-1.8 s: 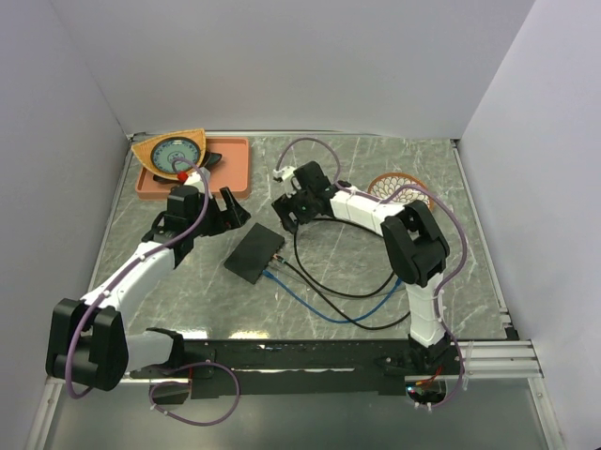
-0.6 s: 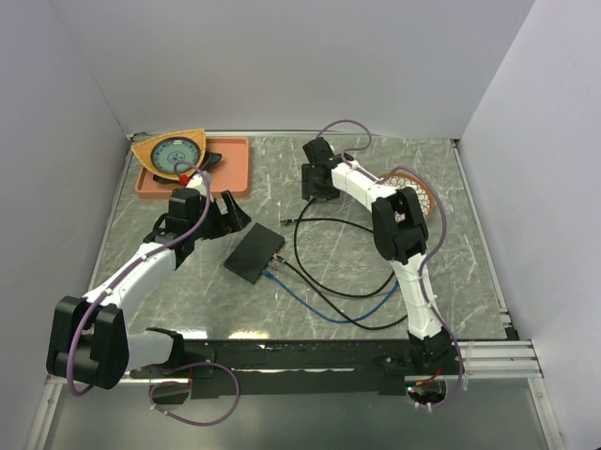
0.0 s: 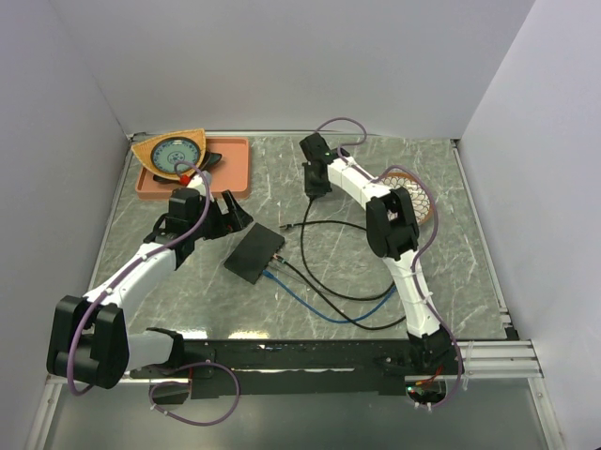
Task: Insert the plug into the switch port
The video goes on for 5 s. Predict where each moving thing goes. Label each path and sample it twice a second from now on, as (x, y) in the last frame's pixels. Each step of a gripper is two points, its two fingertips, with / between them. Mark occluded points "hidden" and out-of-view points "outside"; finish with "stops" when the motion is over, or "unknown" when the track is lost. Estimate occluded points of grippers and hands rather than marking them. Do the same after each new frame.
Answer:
black cable with plugs: (346, 251) (342, 249) (340, 247) (340, 247) (340, 247) (340, 247) (340, 247) (346, 248) (353, 253) (355, 258) (355, 259)
robot's right gripper: (312, 198)/(313, 198) (313, 187)/(313, 187) (328, 92)/(328, 92) (325, 97)/(335, 97) (307, 180)/(327, 181) (305, 191)/(321, 191) (304, 199)/(315, 199) (308, 203)/(309, 203) (311, 209)/(311, 209) (299, 228)/(299, 228) (295, 213)/(312, 206)

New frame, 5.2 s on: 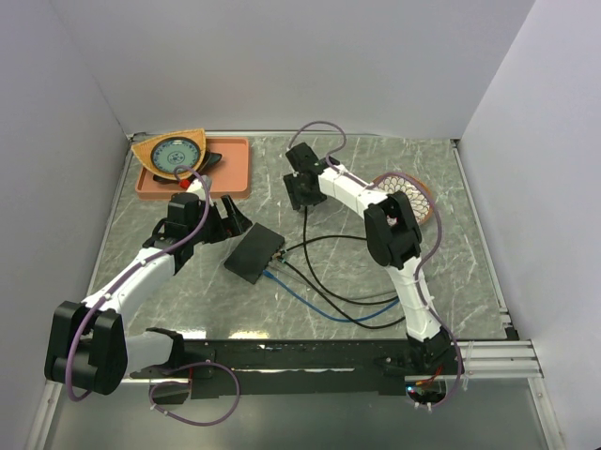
robot's left gripper: (226, 229)/(250, 222) (225, 228)/(249, 221) (225, 228)/(250, 221) (237, 221)/(258, 215) (249, 218)/(265, 217) (258, 216)/(265, 216) (262, 216)/(262, 216) (257, 216)/(257, 216) (254, 210)/(254, 210) stops
robot's right gripper: (297, 209)/(313, 204) (306, 207)/(307, 207) (303, 216)/(303, 216) (283, 222)/(283, 222) (271, 227)/(271, 227) (270, 228)/(270, 228) (270, 228)/(270, 228) (272, 211)/(283, 200) (260, 218)/(280, 196) (258, 220)/(269, 207) (254, 224)/(262, 215)

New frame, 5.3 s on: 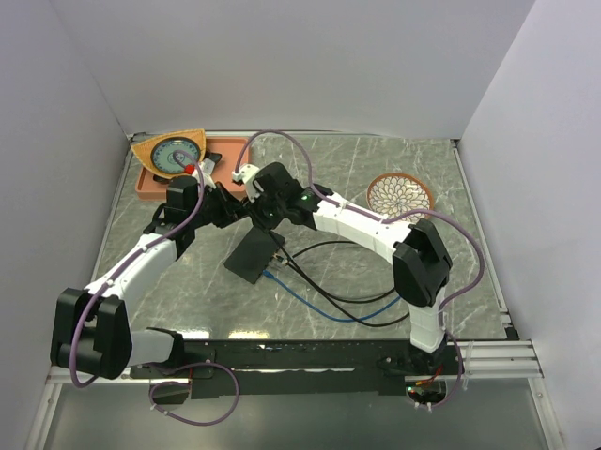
black cable with plugs: (344, 261) (344, 261) (344, 261) (344, 261) (345, 262) (349, 268) (354, 274) stops
robot's left gripper: (252, 210)/(253, 210) (252, 210)/(252, 210) (252, 210)/(252, 210) (252, 209)/(252, 209) (244, 210)/(253, 205) (237, 211)/(249, 204) (237, 218)/(250, 211) (238, 232)/(249, 226) (242, 238)/(252, 234) stops
robot's right gripper: (254, 225)/(259, 219) (254, 224)/(260, 218) (252, 223)/(260, 214) (256, 217)/(256, 217) (261, 220)/(261, 219) (286, 234)/(287, 233) (300, 250)/(301, 249) (297, 260)/(298, 259) (297, 261)/(298, 260) (296, 260)/(297, 259) (292, 256)/(293, 255)

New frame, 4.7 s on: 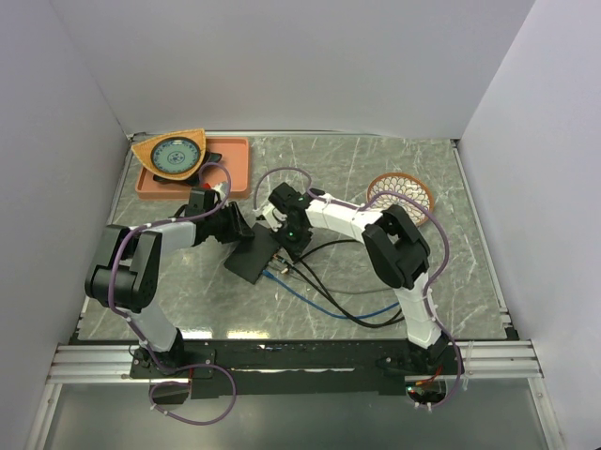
robot's right gripper: (295, 258)/(295, 257) (291, 255)/(292, 254) (291, 254)/(291, 253) (290, 255)/(291, 254) (289, 255)/(290, 254) (285, 253)/(285, 252) (284, 253)/(285, 252) (284, 252)/(284, 251) (283, 251)/(283, 250) (282, 250)/(282, 249) (279, 247)/(280, 246)

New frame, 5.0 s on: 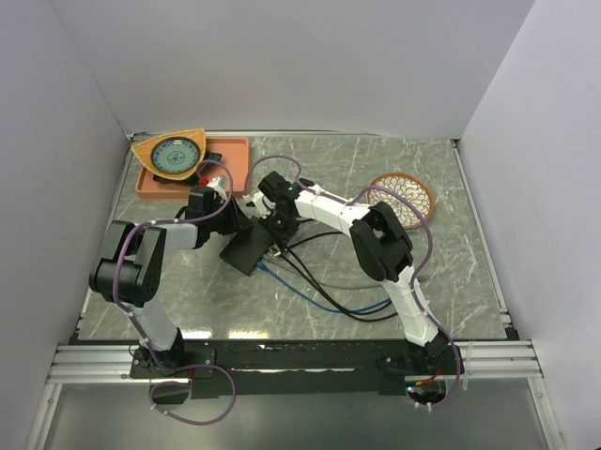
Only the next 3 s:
robot's left gripper: (247, 227)/(253, 225) (246, 227)/(255, 224) (240, 235)/(261, 226) (222, 209)/(247, 199) (217, 193)/(242, 184) (220, 192)/(244, 184) (212, 189)/(237, 181)
robot's right gripper: (279, 247)/(280, 246) (280, 247)/(282, 245) (275, 244)/(286, 231) (271, 222)/(291, 200) (291, 210)/(316, 186) (297, 209)/(323, 185) (297, 217)/(320, 191)

